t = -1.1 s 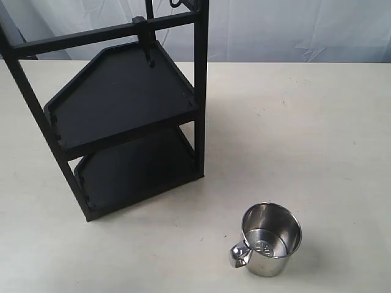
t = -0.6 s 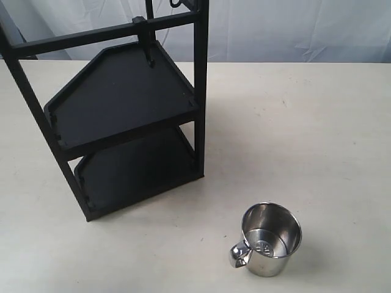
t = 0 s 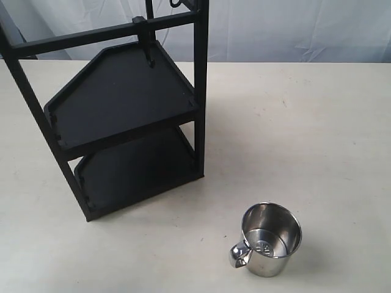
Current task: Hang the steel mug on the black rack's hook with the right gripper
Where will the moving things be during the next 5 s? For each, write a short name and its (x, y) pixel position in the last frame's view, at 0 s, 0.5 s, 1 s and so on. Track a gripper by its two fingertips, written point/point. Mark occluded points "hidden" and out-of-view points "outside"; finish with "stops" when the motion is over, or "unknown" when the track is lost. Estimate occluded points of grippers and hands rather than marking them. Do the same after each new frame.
steel mug: (269, 240) (269, 240) (269, 240) (269, 240) (251, 245) (186, 109) (179, 105) (173, 101) (171, 101) (169, 102) (165, 103)
robot's right gripper: outside outside (314, 191)/(341, 188) (276, 217)/(302, 209) (272, 232)/(274, 232) (212, 129)/(212, 131) (198, 126)/(199, 127) (194, 119)/(195, 121) (189, 117)/(209, 142) (192, 109)/(213, 133) (214, 94)/(235, 109)

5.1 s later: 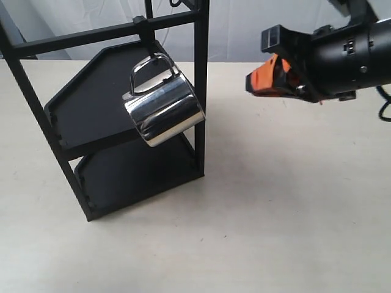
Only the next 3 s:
robot's right gripper: (240, 84)/(252, 91) (332, 51)/(332, 51) outside outside stops

